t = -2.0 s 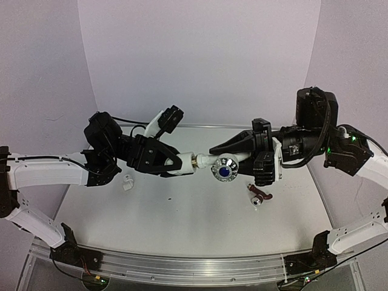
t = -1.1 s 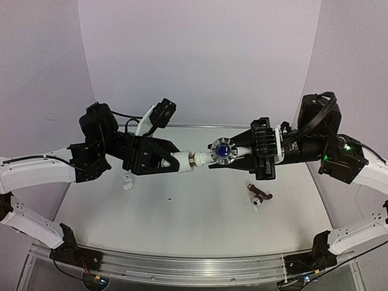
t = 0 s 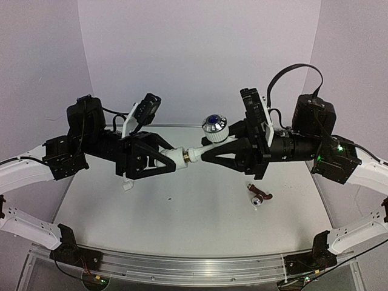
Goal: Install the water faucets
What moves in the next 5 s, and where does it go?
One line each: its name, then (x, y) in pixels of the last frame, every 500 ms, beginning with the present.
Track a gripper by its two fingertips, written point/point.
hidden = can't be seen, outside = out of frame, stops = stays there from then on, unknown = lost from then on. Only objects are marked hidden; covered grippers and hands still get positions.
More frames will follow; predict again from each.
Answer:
white faucet with chrome knob: (214, 141) (210, 142) (207, 138) (217, 129) (238, 116) (233, 144) (238, 146) (239, 145) (239, 142) (239, 139) (239, 137)
white elbow pipe fitting: (171, 159) (169, 165) (166, 159) (174, 143) (190, 121) (186, 139) (189, 142) (190, 145) (190, 144) (190, 142) (189, 140)
left gripper: (175, 167)/(175, 149) (176, 176)/(173, 155) (178, 175)/(170, 150) (172, 163)/(164, 142) (161, 144)/(155, 134) (188, 156)/(183, 149) (187, 153)/(181, 140) (193, 152)/(183, 136) (195, 152)/(184, 136) (197, 152)/(184, 135) (199, 152)/(185, 134)
right gripper: (201, 157)/(201, 141) (196, 156)/(197, 145) (193, 151)/(195, 143) (202, 141)/(205, 131) (222, 129)/(225, 112) (217, 151)/(219, 132) (222, 154)/(224, 135) (223, 156)/(224, 137) (223, 154)/(224, 135) (222, 153)/(224, 134) (222, 151)/(224, 132)

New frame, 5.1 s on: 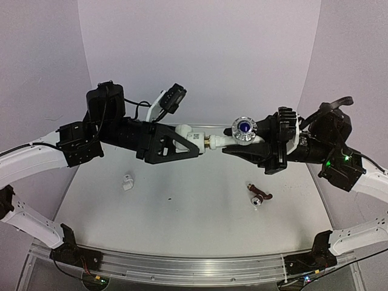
white faucet with chrome knob: (239, 136) (239, 144) (240, 150) (238, 148) (236, 140) (239, 145) (240, 152) (240, 158) (240, 161) (242, 174) (244, 184)
white elbow pipe fitting: (189, 140) (190, 148) (190, 152) (187, 150) (188, 142) (190, 145) (191, 149) (192, 153) (193, 154) (196, 161) (197, 164)
left gripper: (199, 152)/(185, 134) (197, 148)/(187, 135) (197, 148)/(199, 143) (194, 146)/(197, 142) (195, 149)/(185, 136) (195, 151)/(184, 138) (196, 152)/(185, 150) (198, 154)/(187, 162) (201, 155)/(189, 162) (204, 161)/(193, 169) (205, 163)/(195, 172)
right gripper: (222, 150)/(224, 132) (222, 158)/(223, 138) (224, 162)/(224, 143) (221, 164)/(221, 144) (220, 154)/(222, 135) (222, 157)/(224, 139) (224, 162)/(225, 143) (225, 166)/(226, 147) (225, 167)/(226, 149) (227, 174)/(228, 160) (230, 182)/(230, 170)

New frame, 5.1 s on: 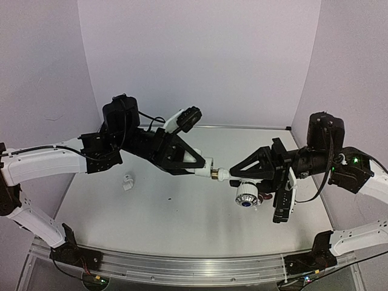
white faucet with chrome knob: (244, 185) (242, 182) (240, 179) (239, 177) (238, 171) (235, 163) (233, 155) (231, 147) (229, 143) (228, 138) (226, 131)
white elbow pipe fitting: (198, 164) (196, 163) (197, 164) (196, 162) (194, 160) (191, 156) (188, 152) (184, 148) (182, 147) (180, 146) (180, 142)
left gripper: (205, 163)/(195, 173) (204, 162)/(194, 172) (205, 162)/(195, 172) (204, 161)/(194, 171) (201, 160)/(192, 169) (199, 156)/(189, 166) (196, 152)/(187, 162) (192, 148)/(183, 158) (190, 149)/(180, 157) (188, 149)/(179, 148) (189, 148)/(176, 135)
right gripper: (230, 182)/(230, 172) (229, 180)/(229, 168) (227, 176)/(228, 164) (226, 174)/(227, 161) (224, 172)/(225, 157) (221, 169)/(223, 152) (218, 166)/(220, 147) (215, 161)/(217, 143) (213, 159)/(215, 142) (213, 153)/(213, 139) (211, 141)/(213, 134)

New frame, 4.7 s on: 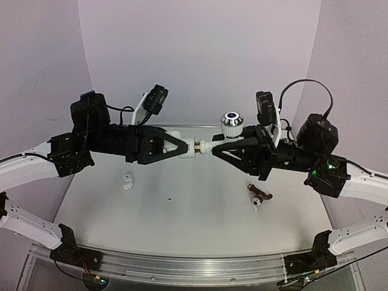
white faucet with chrome knob: (227, 136) (226, 129) (222, 130) (229, 120) (245, 132) (249, 157) (240, 159) (238, 153) (234, 142) (230, 132) (229, 143)
white elbow pipe fitting: (179, 145) (180, 140) (178, 142) (184, 132) (195, 138) (198, 156) (193, 161) (193, 156) (190, 151) (185, 145) (184, 154)
left gripper: (187, 149)/(178, 142) (190, 147)/(176, 131) (186, 154)/(173, 134) (180, 158)/(172, 134) (178, 149)/(177, 136) (191, 148)/(185, 156) (193, 160)/(191, 152) (196, 165)/(199, 163) (193, 162)/(191, 154) (190, 158)/(181, 143) (188, 167)/(177, 149)
right gripper: (212, 150)/(213, 138) (210, 137)/(213, 131) (208, 139)/(210, 134) (214, 130)/(216, 122) (228, 142)/(230, 126) (232, 164)/(233, 145) (225, 167)/(225, 148) (224, 162)/(224, 143) (223, 156)/(225, 137) (222, 149)/(227, 131) (221, 149)/(226, 125)

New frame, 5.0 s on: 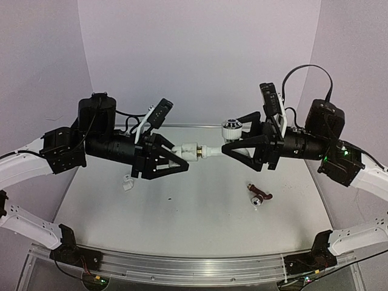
white faucet with chrome knob: (229, 143) (229, 152) (229, 151) (238, 142) (242, 136) (240, 134) (241, 138) (242, 147) (242, 155) (238, 160) (232, 159)
white elbow pipe fitting: (184, 154) (183, 160) (183, 160) (190, 150) (192, 144) (189, 142) (190, 143) (193, 152) (195, 162) (193, 167) (188, 166)
left gripper: (188, 167)/(177, 149) (187, 173)/(176, 154) (188, 173)/(178, 153) (186, 167)/(180, 149) (188, 165)/(180, 146) (192, 163)/(178, 143) (192, 158)/(181, 143) (192, 159)/(187, 146) (193, 159)/(193, 149) (190, 160)/(195, 152) (188, 165)/(194, 155)
right gripper: (222, 149)/(227, 124) (210, 164)/(210, 148) (210, 163)/(210, 150) (218, 156)/(218, 136) (221, 152)/(221, 129) (219, 152)/(218, 131) (220, 157)/(218, 136) (221, 164)/(219, 141) (221, 170)/(220, 147) (218, 174)/(217, 151) (214, 173)/(213, 151)

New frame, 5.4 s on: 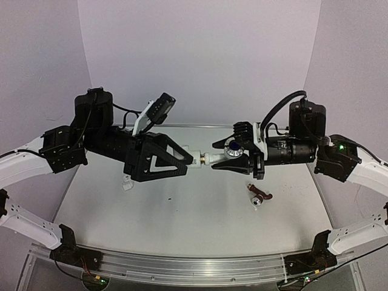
white faucet with chrome knob: (230, 153) (235, 160) (236, 162) (233, 158) (231, 150) (231, 145) (233, 140) (234, 141) (234, 147) (233, 157) (233, 158)
white elbow pipe fitting: (187, 158) (190, 166) (191, 170) (189, 167) (188, 159) (189, 150) (189, 142) (188, 144) (187, 154) (188, 167) (187, 169)
left gripper: (187, 171)/(193, 159) (187, 156)/(185, 146) (190, 160)/(190, 151) (189, 166)/(193, 157) (188, 170)/(193, 160) (187, 172)/(192, 160) (188, 171)/(190, 158) (186, 169)/(184, 153) (184, 165)/(182, 148) (182, 164)/(188, 152) (180, 163)/(188, 152)
right gripper: (212, 167)/(212, 145) (216, 174)/(216, 152) (217, 176)/(216, 154) (215, 172)/(214, 150) (213, 164)/(213, 142) (212, 159)/(214, 138) (213, 156)/(214, 135) (213, 158)/(214, 137) (214, 165)/(213, 143) (214, 174)/(212, 151) (213, 174)/(212, 152)

